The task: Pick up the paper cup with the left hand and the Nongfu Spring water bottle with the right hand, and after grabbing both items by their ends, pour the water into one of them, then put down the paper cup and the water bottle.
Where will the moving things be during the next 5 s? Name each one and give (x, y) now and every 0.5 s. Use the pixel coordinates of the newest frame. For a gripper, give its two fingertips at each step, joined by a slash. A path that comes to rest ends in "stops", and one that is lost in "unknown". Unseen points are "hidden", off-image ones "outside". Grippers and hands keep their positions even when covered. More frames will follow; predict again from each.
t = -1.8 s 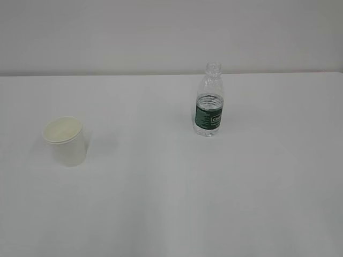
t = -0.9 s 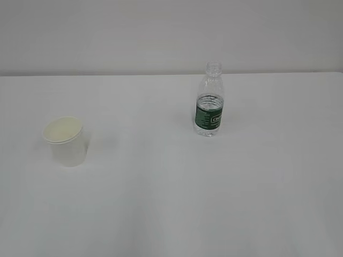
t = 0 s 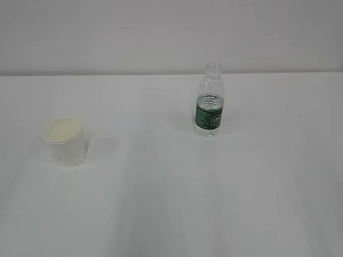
robot's left gripper: outside outside outside/(6, 31) (2, 60)/(29, 56) (23, 95)/(47, 95) (67, 140)/(87, 143) (68, 142)/(89, 145) (67, 147)/(87, 151) (67, 147)/(87, 151) (67, 148)/(87, 151) (68, 154)/(88, 157)
robot's right gripper: outside outside outside (293, 47)/(325, 43) (272, 81)/(300, 76) (248, 116)/(272, 111) (245, 131)/(272, 125) (227, 135)/(254, 127) (217, 128)/(244, 120) (208, 124)/(232, 117) (202, 117)/(225, 109)

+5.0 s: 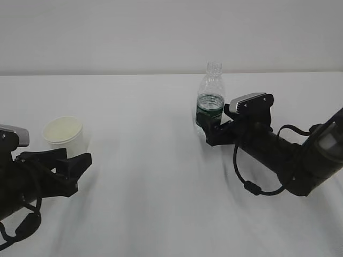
clear water bottle with green label: (210, 102) (210, 102) (210, 102) (210, 102) (210, 101) (211, 100) (211, 100) (214, 101) (218, 102) (224, 101) (235, 103)
robot's right gripper: (202, 117)/(225, 109) (199, 113)/(221, 105) (197, 123)/(219, 116) (200, 120)/(221, 114) (199, 115)/(220, 109) (200, 115)/(219, 109) (200, 115)/(218, 110) (202, 116)/(219, 111) (207, 117)/(224, 111) (211, 117)/(229, 110) (219, 122)/(238, 115)

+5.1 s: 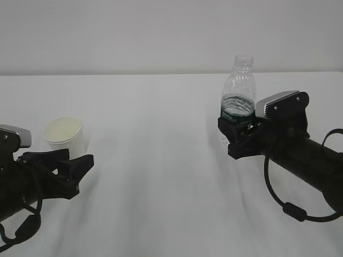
clear water bottle with green label: (238, 103) (259, 108) (268, 120) stops
robot's left gripper: (71, 154)/(90, 159) (71, 154)/(90, 159) (67, 153)/(87, 157) (49, 149)/(80, 152) (36, 157)/(69, 157) (47, 156)/(79, 156) (55, 148)/(86, 148) (51, 148)/(82, 146) (56, 144)/(85, 141) stops
robot's right gripper: (223, 121)/(242, 114) (241, 127)/(262, 119) (248, 141)/(270, 133) stops

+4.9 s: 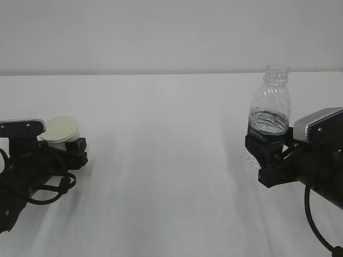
white paper cup: (62, 140) (76, 136) (89, 132) (115, 143) (141, 153) (164, 155) (191, 160) (203, 167) (210, 174) (214, 178) (214, 179)
clear water bottle with green label: (269, 119) (270, 119) (271, 118) (271, 119) (271, 119) (281, 119) (290, 134) (302, 133) (315, 126) (318, 121) (311, 119)
robot's left gripper: (57, 144)/(82, 142) (66, 144)/(89, 143) (88, 135)/(109, 140) (114, 146)/(130, 154) (146, 157)/(157, 167) (167, 154)/(175, 168) (198, 158)/(205, 178) (213, 169)/(220, 191) (217, 174)/(224, 196) stops
robot's right gripper: (249, 139)/(270, 130) (249, 139)/(271, 130) (251, 138)/(272, 130) (251, 138)/(272, 130) (251, 138)/(272, 130) (259, 140)/(282, 131) (266, 154)/(289, 146) (279, 157)/(303, 147) (296, 144)/(322, 136) (290, 129)/(317, 122) (286, 140)/(312, 130)

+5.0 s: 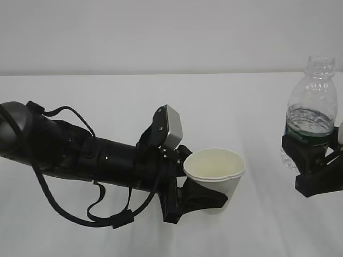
white paper cup: (214, 179) (213, 179) (216, 181) (221, 184) (226, 186) (227, 186) (228, 186) (228, 184) (229, 183) stops
clear water bottle with green label: (311, 119) (308, 124) (305, 126) (302, 126) (300, 126) (299, 129) (298, 131) (298, 132) (298, 132) (298, 131) (297, 127)
robot's left gripper: (216, 176)/(224, 198) (215, 177)/(223, 198) (215, 178)/(223, 198) (221, 177)/(229, 199) (226, 184)/(235, 207) (224, 185)/(233, 208) (228, 184)/(237, 207) (231, 182)/(239, 206) (231, 179)/(240, 202) stops
robot's right gripper: (286, 140)/(312, 130) (287, 147)/(313, 133) (292, 145)/(316, 127) (293, 146)/(315, 124) (294, 147)/(313, 122) (297, 146)/(315, 121) (299, 146)/(315, 120) (300, 146)/(314, 119) (301, 144)/(314, 117) (302, 141)/(314, 115) (303, 134)/(316, 108)

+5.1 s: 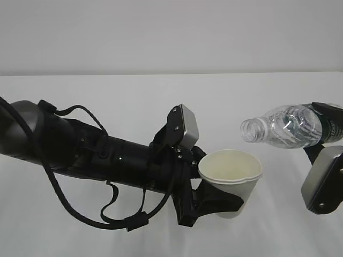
clear water bottle with green label: (297, 126) (295, 125) (297, 125) (297, 125) (296, 126) (296, 127) (295, 127) (295, 127) (295, 128) (291, 135) (291, 134)
robot's right gripper: (303, 134)/(316, 108) (301, 133)/(314, 106) (303, 133)/(317, 106) (307, 133)/(319, 106) (307, 133)/(319, 106) (304, 133)/(315, 107) (304, 133)/(314, 107) (304, 133)/(314, 107) (304, 133)/(314, 106) (300, 140)/(308, 114) (299, 139)/(307, 112)

